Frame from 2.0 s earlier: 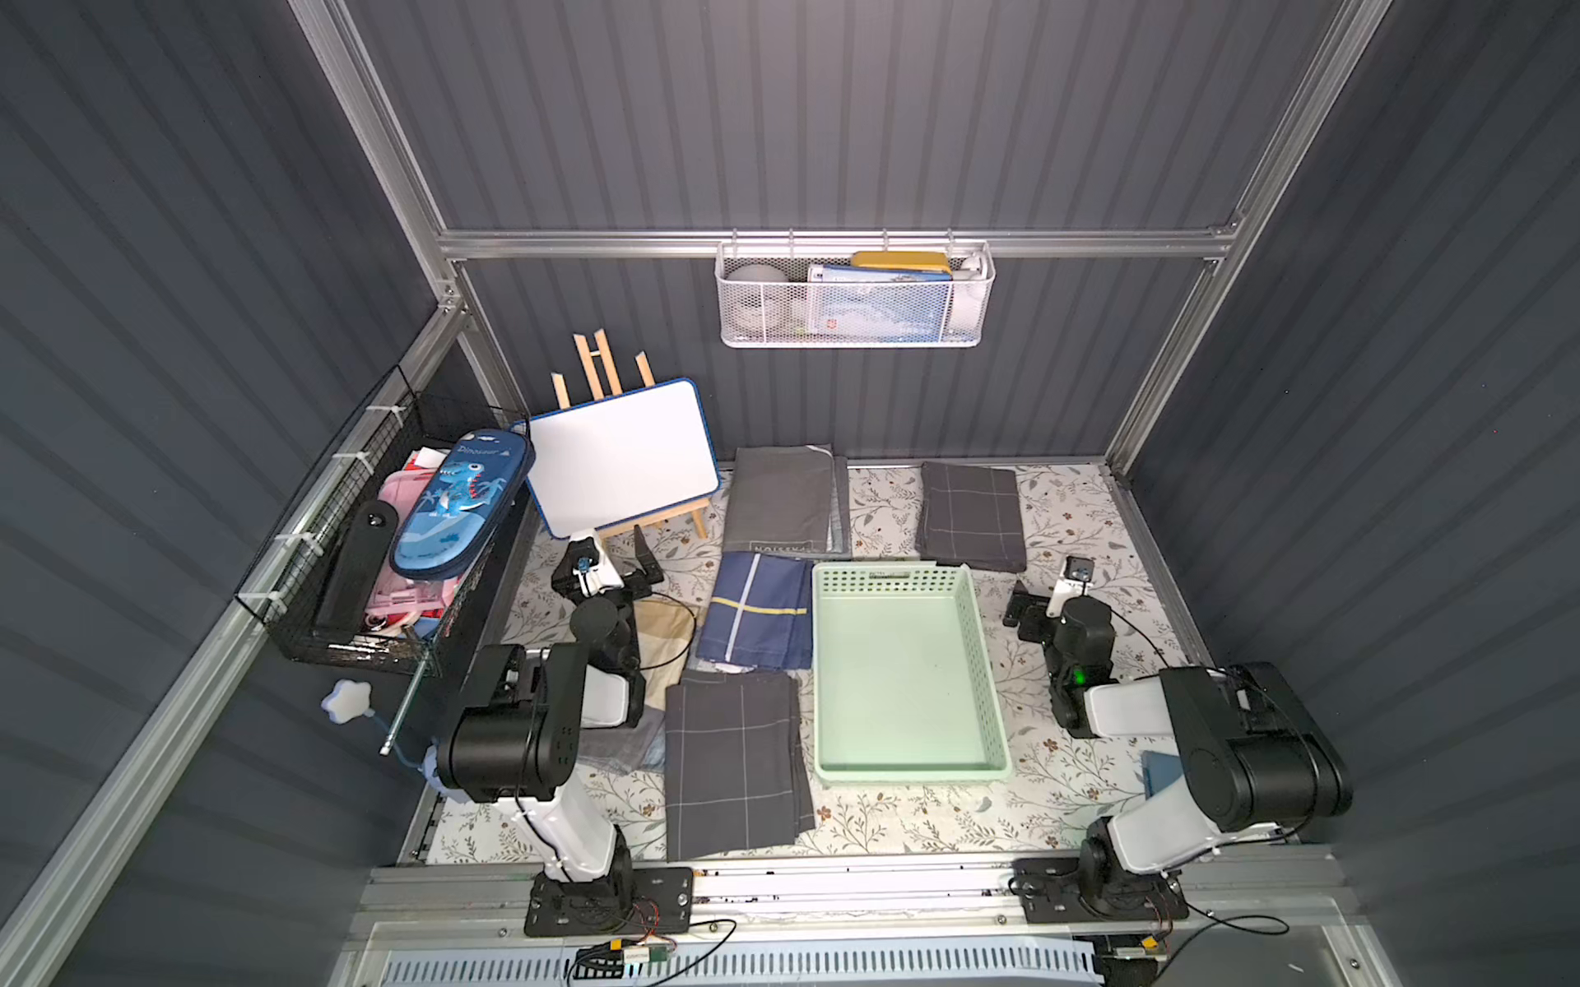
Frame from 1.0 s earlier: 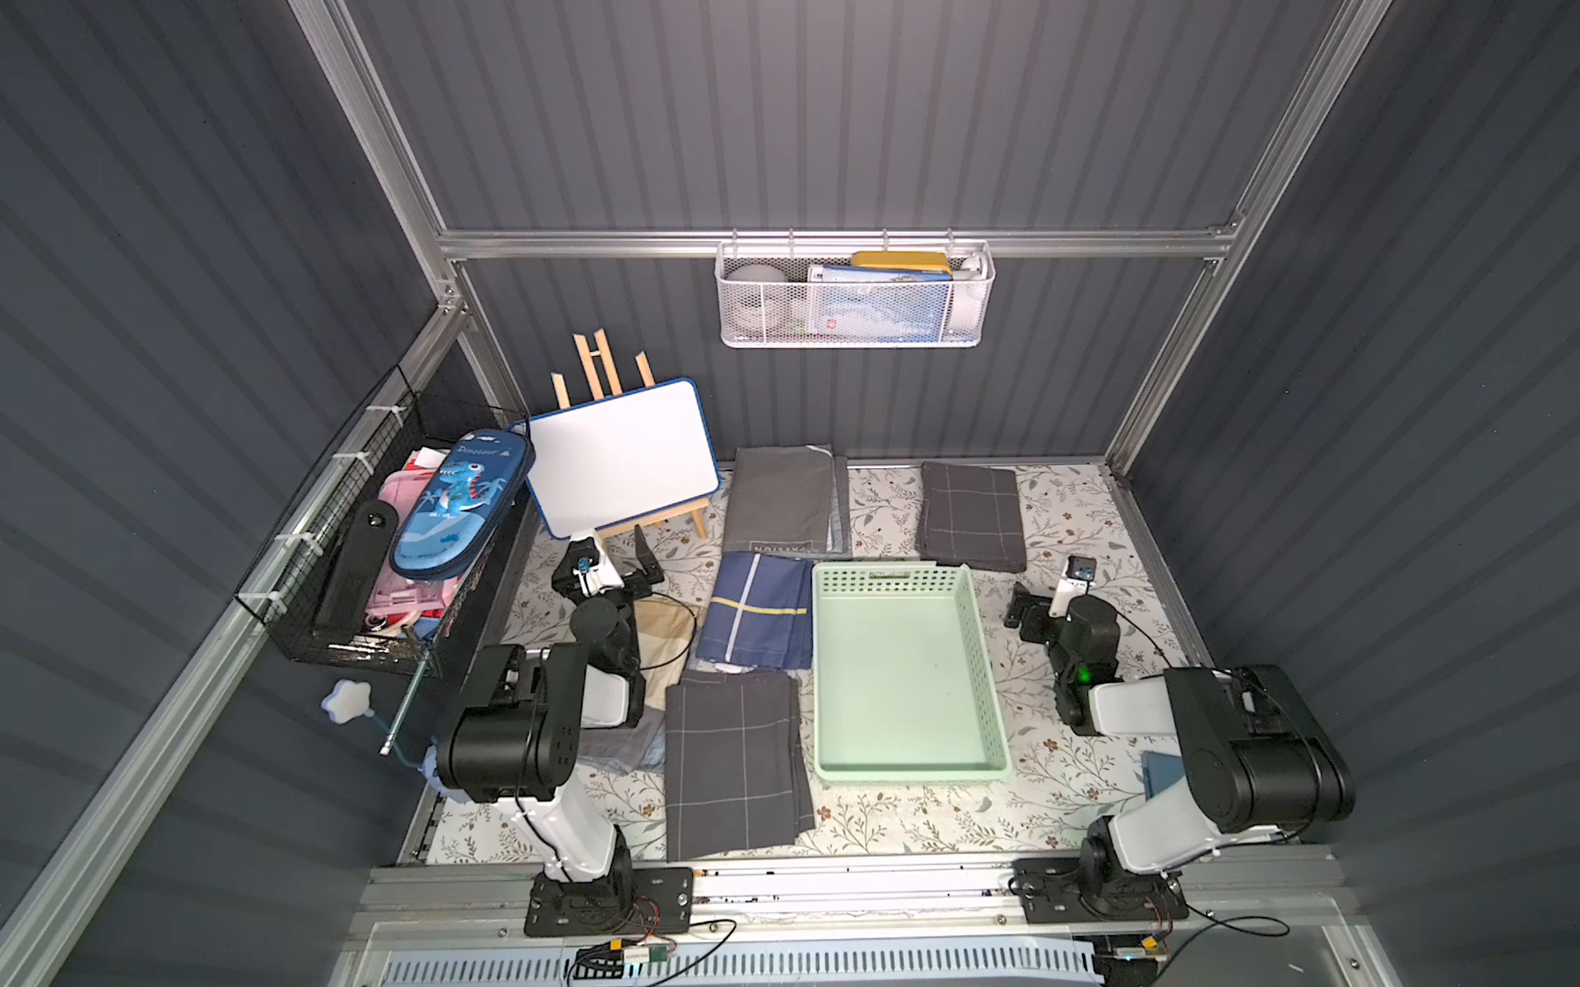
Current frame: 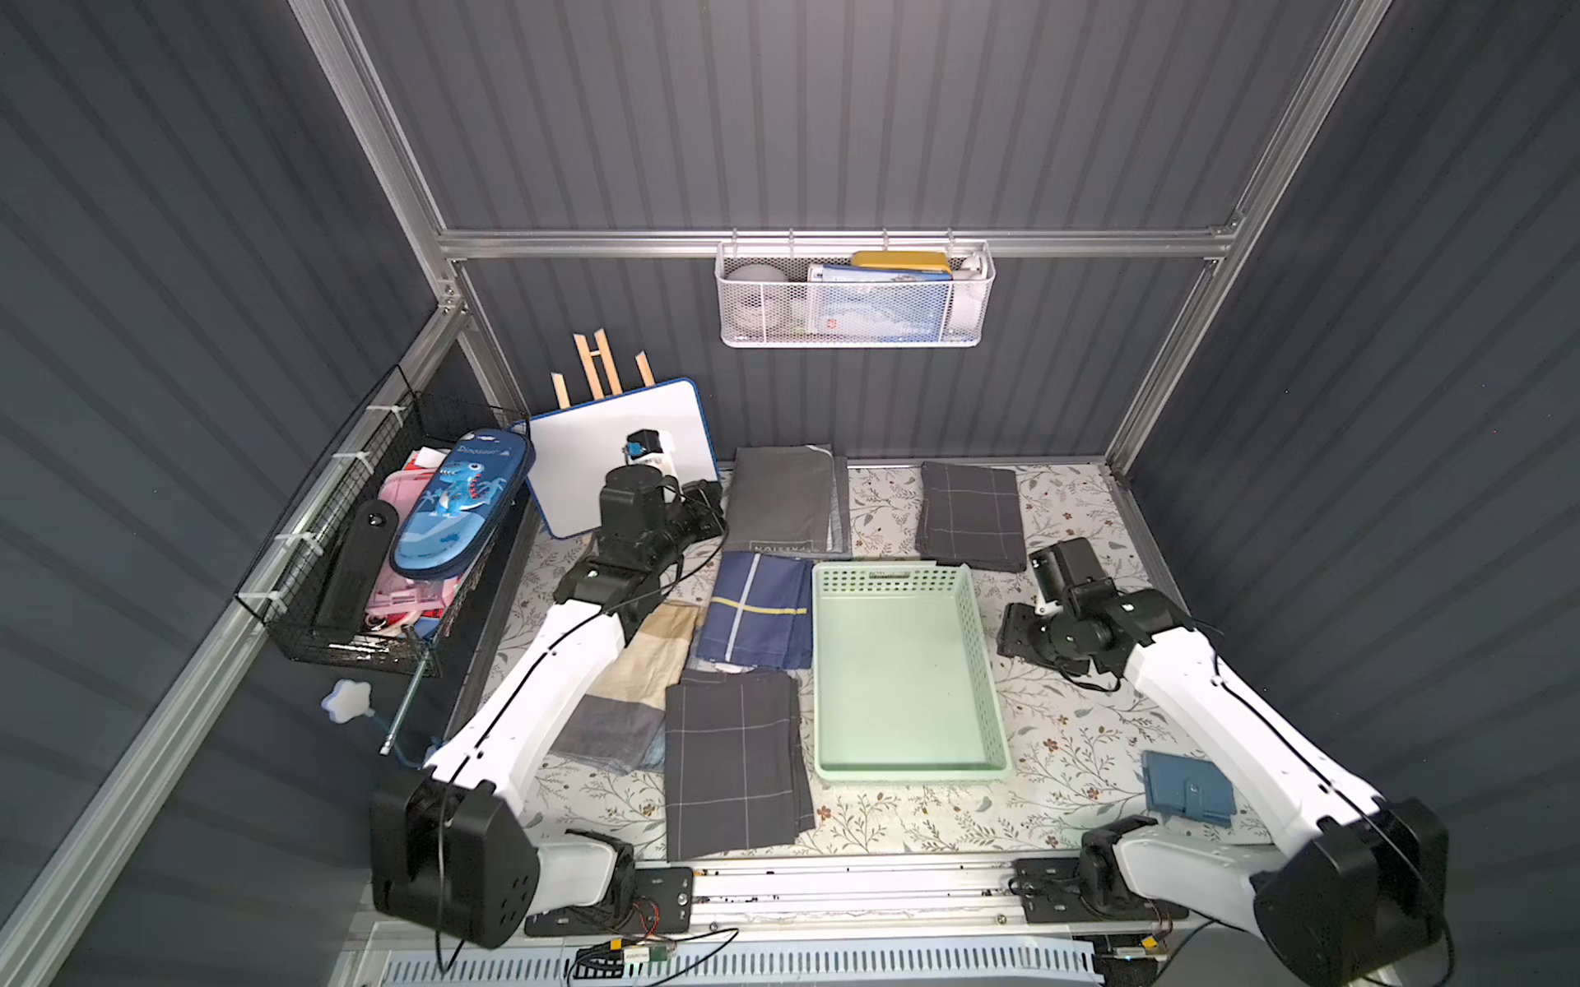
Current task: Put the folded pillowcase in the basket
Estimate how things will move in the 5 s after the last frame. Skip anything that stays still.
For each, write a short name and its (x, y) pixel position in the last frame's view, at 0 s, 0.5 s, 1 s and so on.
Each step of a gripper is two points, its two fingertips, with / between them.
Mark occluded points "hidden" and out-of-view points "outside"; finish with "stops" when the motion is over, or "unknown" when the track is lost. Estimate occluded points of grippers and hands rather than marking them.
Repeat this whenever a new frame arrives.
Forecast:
mint green basket: (906, 669) (906, 666) (916, 652) (967, 641) (980, 641) stops
dark grey checked pillowcase: (736, 762) (736, 762) (736, 762) (736, 762) (736, 762) (736, 762) (736, 762) (751, 762) (817, 760) stops
left gripper: (704, 479)/(723, 518) (747, 524)/(756, 548) (752, 526)/(759, 548) (757, 528)/(764, 548) (752, 534)/(759, 554) (717, 531)/(726, 557) (679, 533)/(691, 558) (681, 539)/(693, 563) (699, 580)/(707, 602) (719, 601)/(727, 623) (727, 631)/(734, 651)
right gripper: (1010, 609)/(1000, 649) (977, 643)/(995, 666) (981, 649)/(1004, 660) (1026, 647)/(1052, 643) (1007, 639)/(1042, 639) (850, 720)/(867, 748) (757, 746)/(772, 765) (775, 744)/(790, 759) (834, 718)/(852, 729) (819, 688)/(836, 702) (832, 682)/(849, 695)

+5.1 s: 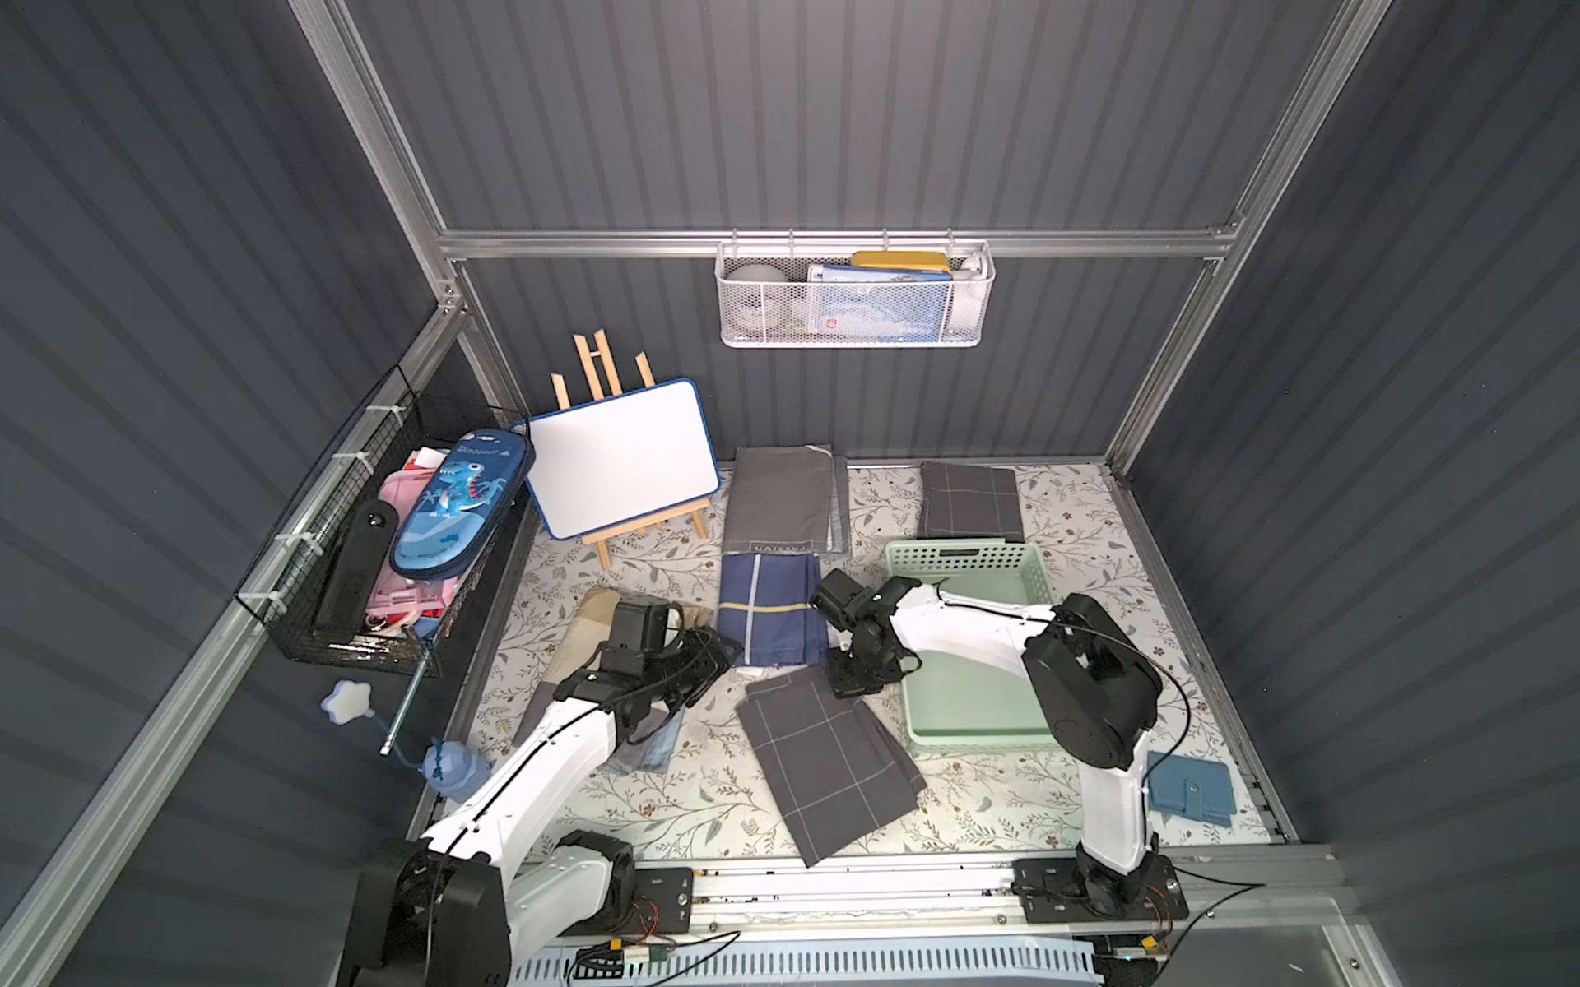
dark grey checked pillowcase: (829, 755) (846, 753) (857, 750) (855, 744) (831, 726) (828, 728) (821, 729) (818, 724) (859, 687) (954, 643) (1009, 642)
left gripper: (728, 637)/(736, 656) (769, 674)/(777, 693) (787, 669)/(795, 686) (783, 660)/(789, 680) (780, 647)/(782, 665) (780, 650)/(780, 667) (780, 651)/(780, 669) (779, 644)/(779, 661) (806, 613)/(806, 630) (895, 571)/(895, 588) (954, 574)/(953, 590)
right gripper: (834, 681)/(852, 693) (857, 679)/(874, 693) (879, 683)/(894, 698) (883, 688)/(898, 704) (861, 727)/(874, 747) (854, 756)/(869, 776) (855, 776)/(870, 795) (849, 773)/(863, 789) (889, 724)/(901, 741) (991, 680)/(1002, 697) (1041, 671)/(1053, 685)

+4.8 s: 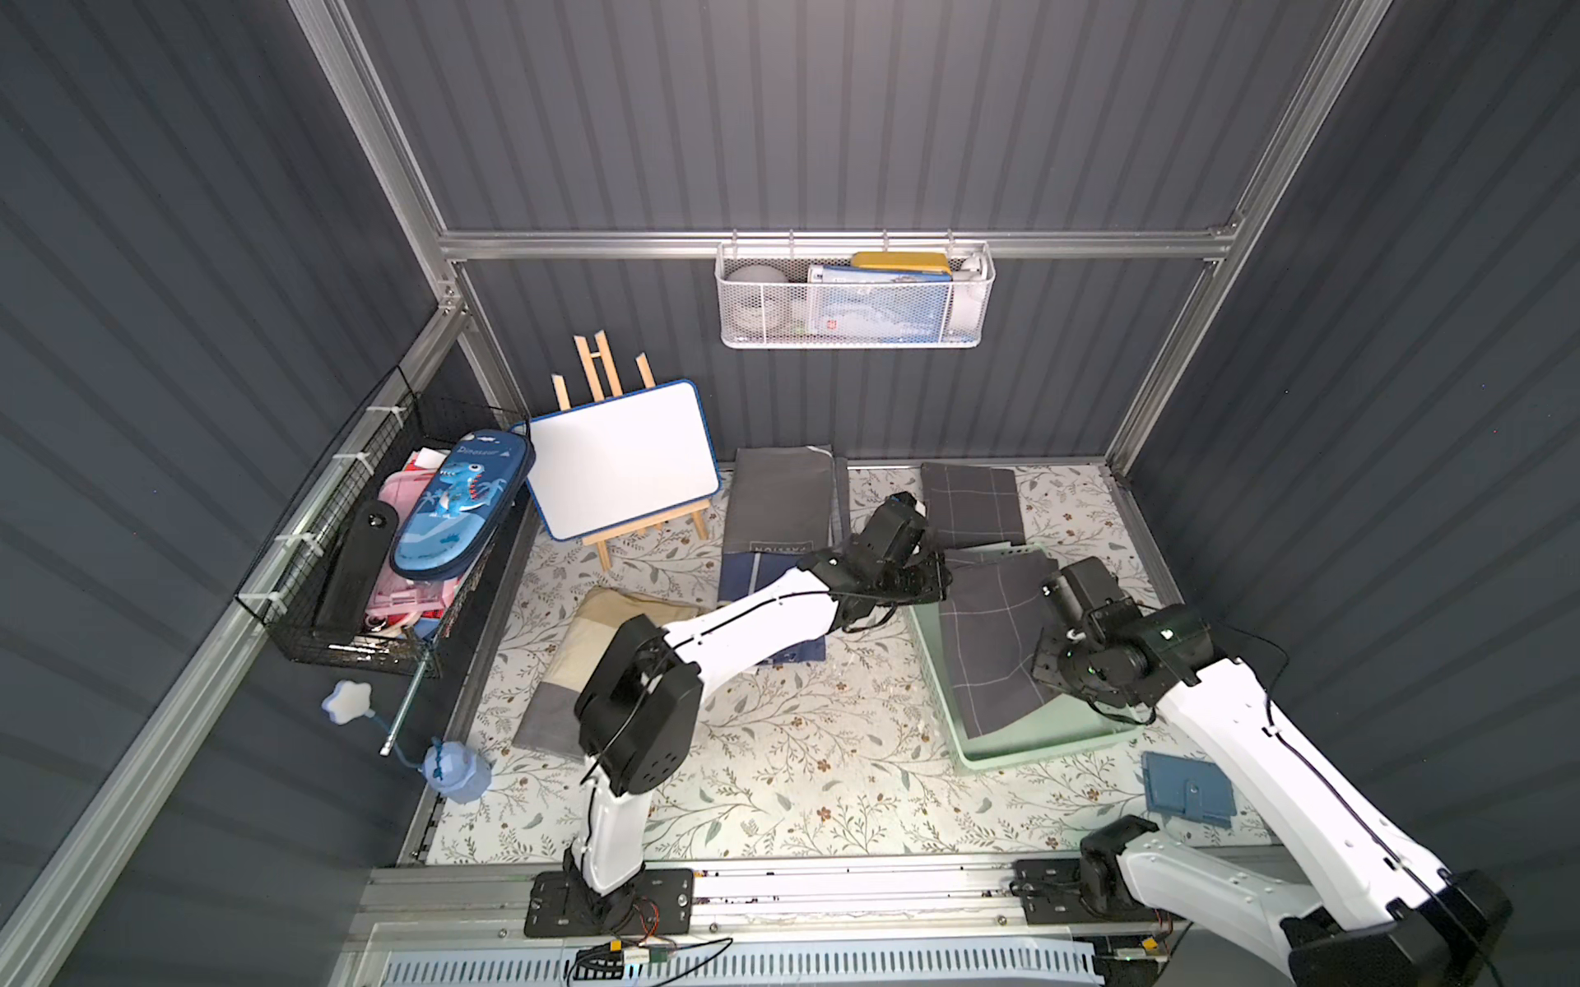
navy striped pillowcase: (770, 609) (770, 609) (770, 609) (770, 609) (770, 609) (770, 609) (770, 609) (770, 617) (802, 655) (818, 670) (822, 673)
left gripper: (948, 570)/(948, 587) (963, 580)/(960, 595) (968, 582)/(963, 597) (966, 578)/(961, 603) (847, 521)/(848, 550) (749, 547)/(756, 574) (725, 537)/(733, 564) (721, 535)/(729, 562) (733, 555)/(741, 578) (781, 588)/(781, 612) (787, 595)/(784, 617)
right gripper: (1037, 669)/(1049, 683) (1047, 674)/(1059, 688) (1039, 674)/(1054, 688) (1043, 667)/(1067, 688) (964, 642)/(977, 670) (832, 601)/(838, 632) (802, 619)/(814, 641) (786, 640)/(801, 655) (825, 676)/(839, 688) (844, 689)/(859, 702) (851, 695)/(865, 707)

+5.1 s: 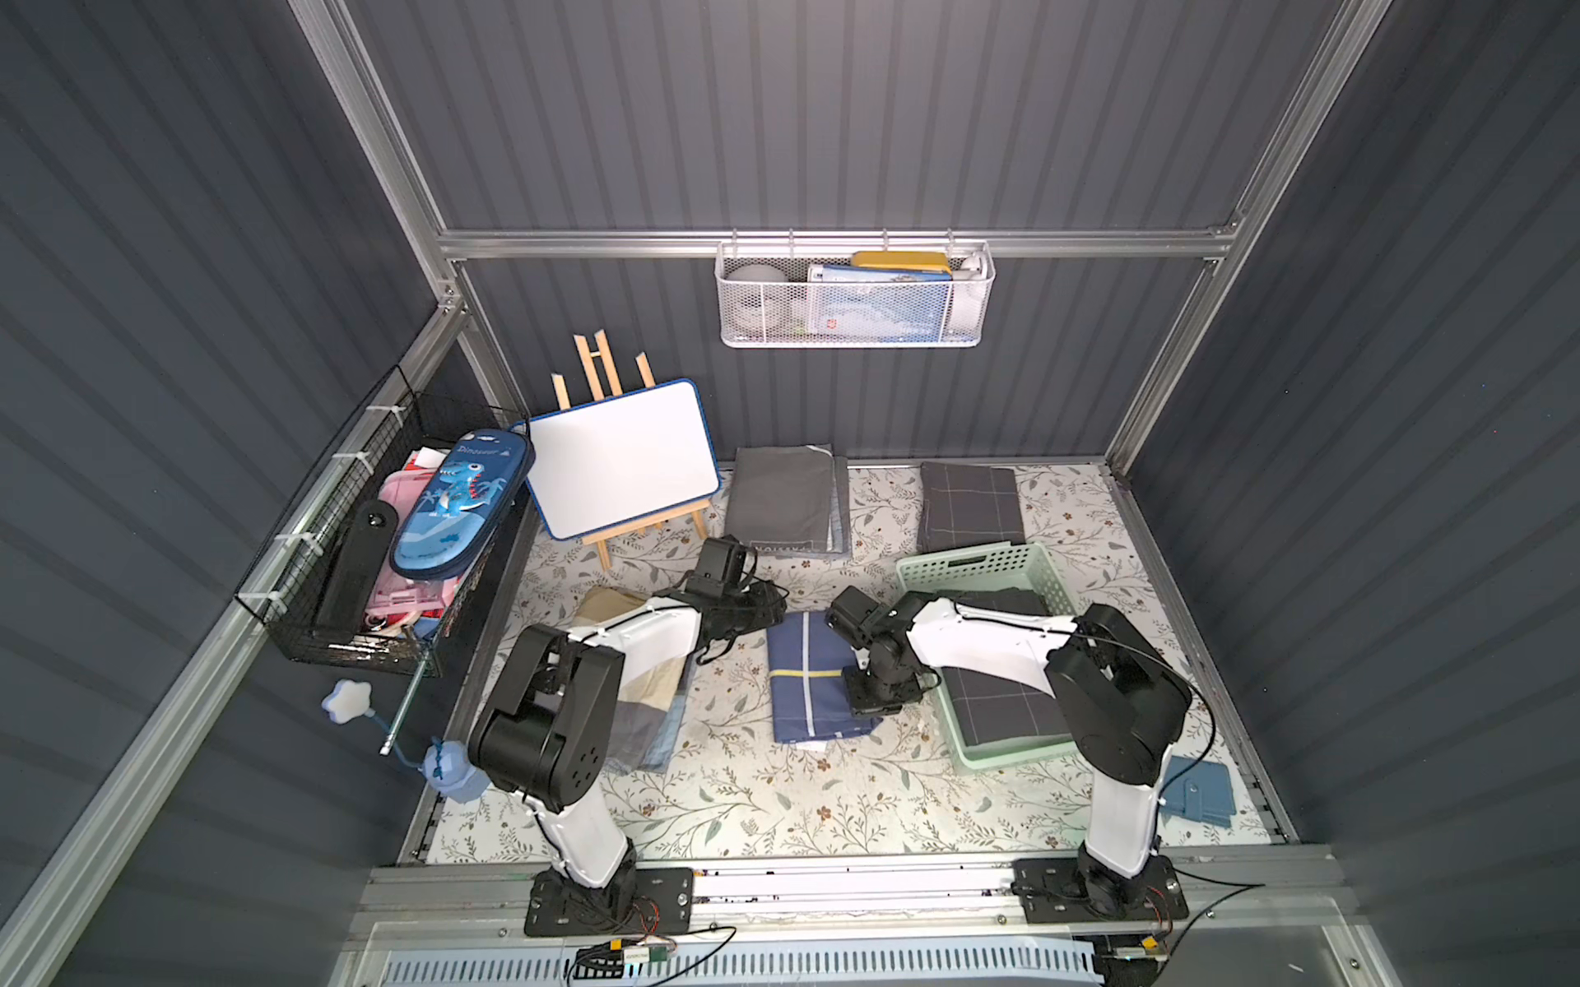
mint green basket: (1012, 654) (1012, 654) (1012, 654) (1012, 654) (1012, 654) (1012, 654) (1001, 651) (978, 651) (978, 651) (978, 651) (1029, 655)
dark grey checked pillowcase: (1007, 666) (1007, 666) (1007, 666) (1007, 666) (1007, 666) (1007, 666) (998, 664) (975, 664) (975, 664) (975, 664) (1025, 667)
navy striped pillowcase: (822, 674) (822, 674) (829, 671) (934, 604) (999, 644) (1009, 654) (1001, 659) (978, 659) (978, 659) (978, 659) (1026, 664)
left gripper: (785, 595)/(783, 617) (785, 612)/(780, 632) (783, 614)/(780, 632) (885, 551)/(885, 571) (946, 586)/(944, 603) (965, 590)/(963, 607) (968, 591)/(963, 612) (973, 543)/(973, 575) (812, 521)/(817, 550) (768, 555)/(778, 582) (731, 581)/(743, 608)
right gripper: (852, 696)/(866, 708) (852, 696)/(866, 708) (859, 688)/(872, 703) (985, 628)/(993, 644) (1034, 666)/(1048, 681) (1029, 666)/(1044, 681) (1023, 667)/(1045, 682) (1030, 644)/(1052, 664) (941, 639)/(953, 666) (866, 627)/(889, 637) (916, 608)/(939, 618)

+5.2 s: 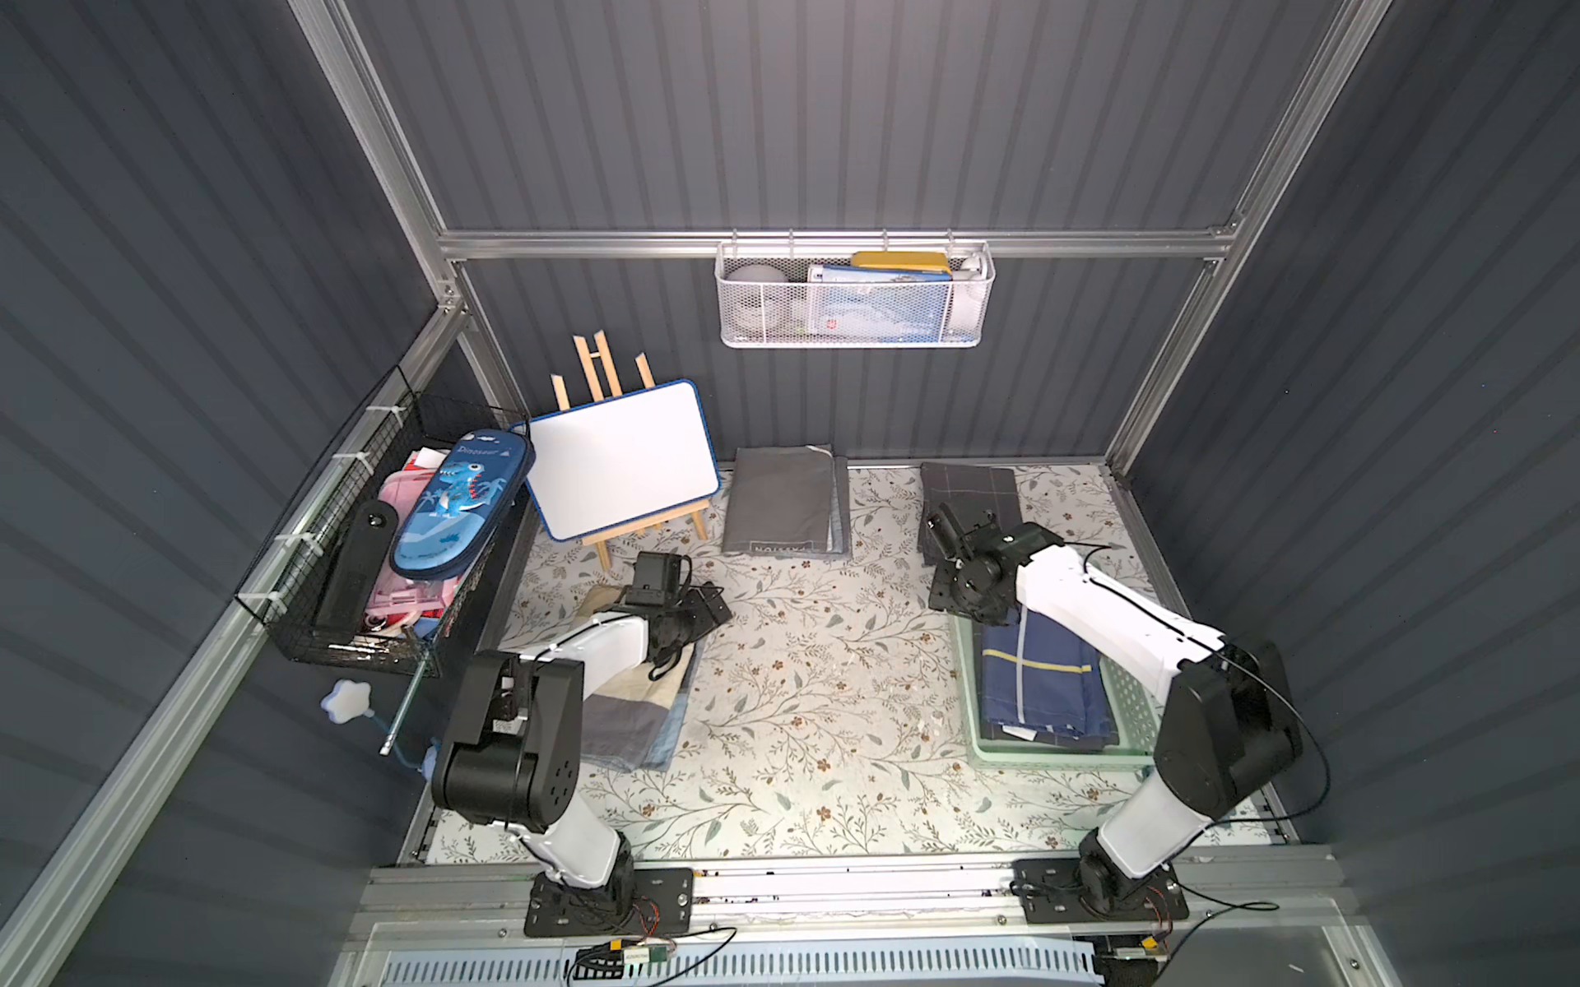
beige and grey pillowcase: (612, 676) (706, 669) (706, 669) (706, 669) (723, 679) (755, 698) (813, 698) (827, 688) (827, 689) (827, 691) (835, 673)
left gripper: (718, 590)/(731, 617) (790, 595)/(807, 617) (795, 513)/(815, 528) (646, 501)/(675, 513) (613, 516)/(643, 527) (605, 521)/(637, 531) (658, 559)/(680, 572) (733, 590)/(748, 607) (761, 607)/(767, 621) (763, 617)/(765, 629) (777, 596)/(779, 608)
right gripper: (933, 602)/(955, 612) (936, 600)/(960, 614) (906, 624)/(911, 651) (753, 656)/(763, 675) (726, 714)/(739, 729) (785, 743)/(800, 758) (863, 709)/(876, 726) (889, 693)/(899, 718) (882, 716)/(897, 737) (886, 721)/(899, 735) (890, 709)/(901, 725)

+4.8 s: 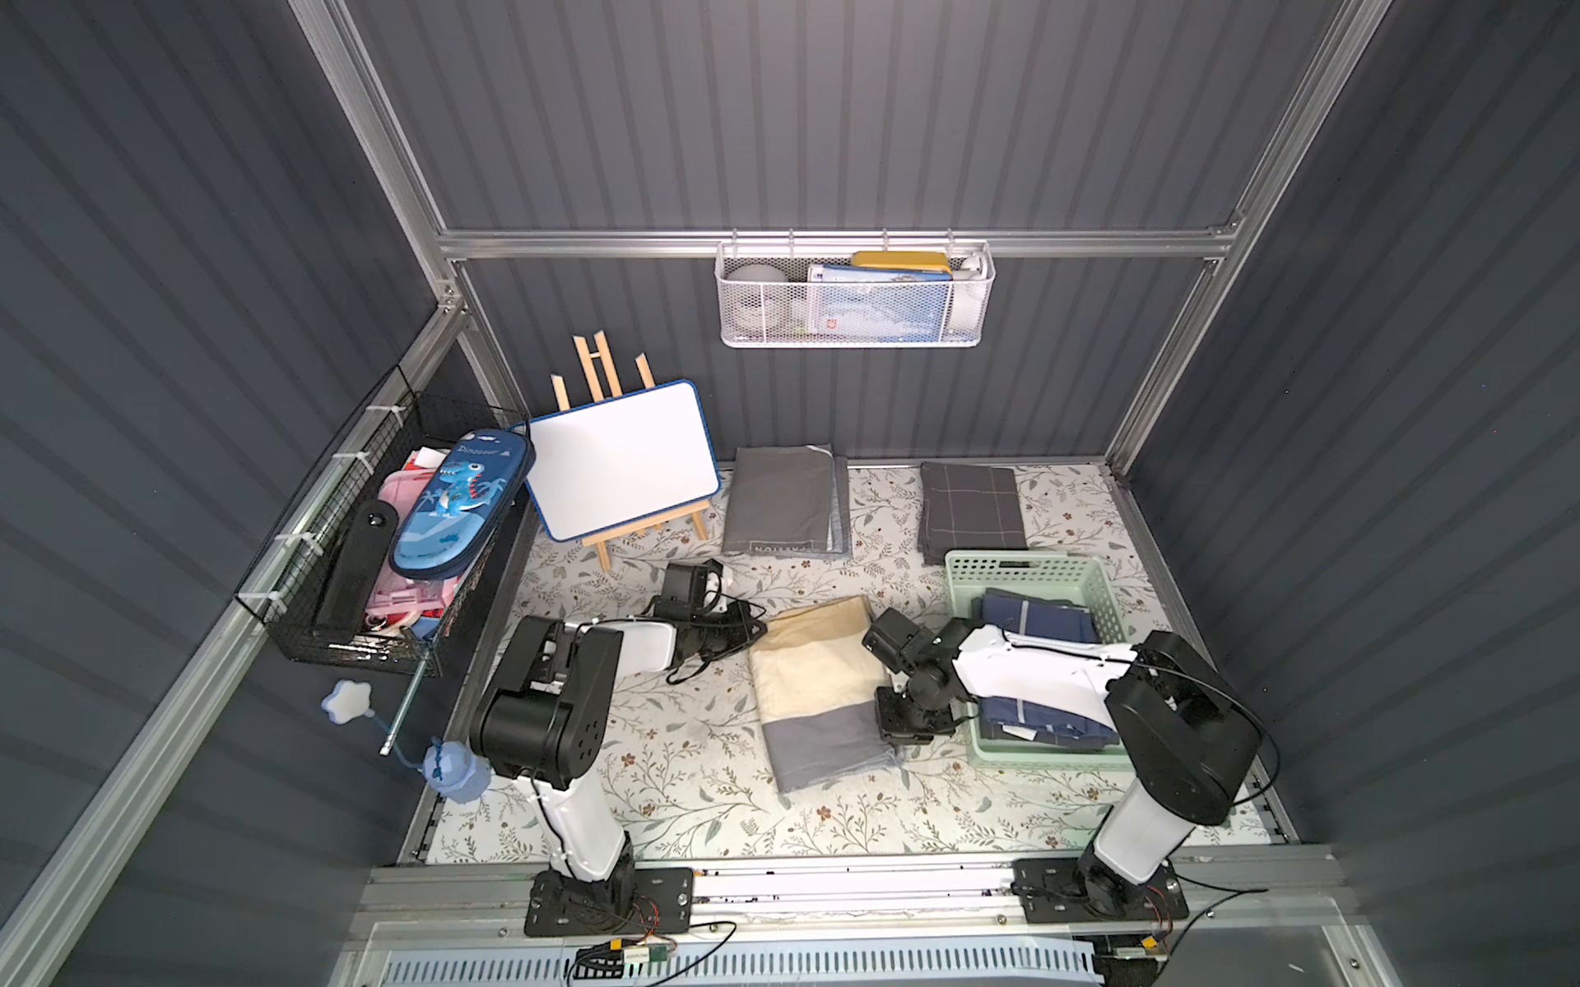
mint green basket: (1052, 656) (1052, 656) (1052, 656) (1052, 656) (1052, 656) (1052, 656) (1052, 656) (1045, 661) (1014, 684) (891, 681) (829, 642)
beige and grey pillowcase: (827, 691) (878, 642) (1012, 618) (1042, 645) (1046, 659) (1049, 666) (1049, 666) (1043, 671) (1012, 692) (889, 688) (829, 649)
left gripper: (760, 619)/(763, 632) (828, 556)/(830, 568) (950, 534)/(950, 546) (983, 563)/(983, 573) (999, 566)/(999, 581) (1022, 558)/(1022, 577) (993, 554)/(990, 576) (982, 629)/(966, 653) (952, 641)/(933, 663) (829, 646)/(805, 666) (770, 639)/(746, 651)
right gripper: (884, 725)/(896, 740) (929, 680)/(939, 697) (1061, 659)/(1071, 676) (1095, 671)/(1107, 686) (1090, 669)/(1103, 687) (1089, 664)/(1103, 688) (1093, 650)/(1087, 675) (1100, 643)/(1090, 670) (1096, 639)/(1087, 666) (1044, 627)/(1034, 654) (953, 595)/(941, 624)

